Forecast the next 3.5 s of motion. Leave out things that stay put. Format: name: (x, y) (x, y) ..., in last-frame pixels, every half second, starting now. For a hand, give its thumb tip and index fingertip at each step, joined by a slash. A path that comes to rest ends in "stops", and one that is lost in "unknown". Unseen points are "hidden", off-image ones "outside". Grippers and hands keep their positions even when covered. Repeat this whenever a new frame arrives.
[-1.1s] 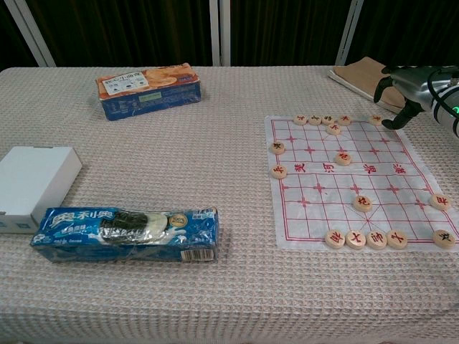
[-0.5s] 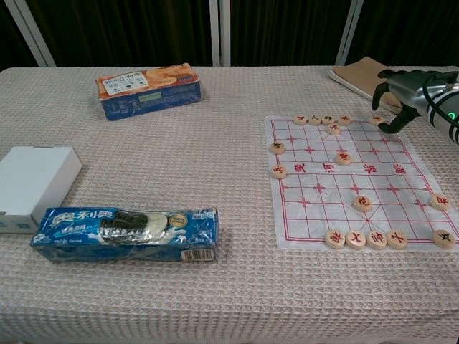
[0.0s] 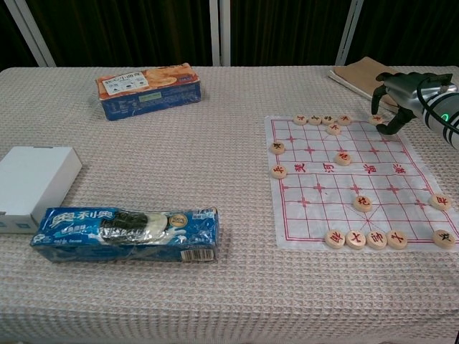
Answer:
round wooden xiangqi piece with red character: (376, 120) (374, 117) (392, 133) (425, 179) (433, 213) (442, 230) stops
five-fingered robot hand: (379, 128)/(374, 113) (376, 124)/(373, 111) (397, 140)/(388, 126) (433, 187)/(417, 171) (443, 222)/(424, 205) (454, 239)/(433, 221) (456, 245)/(432, 225) (458, 247)/(424, 219)

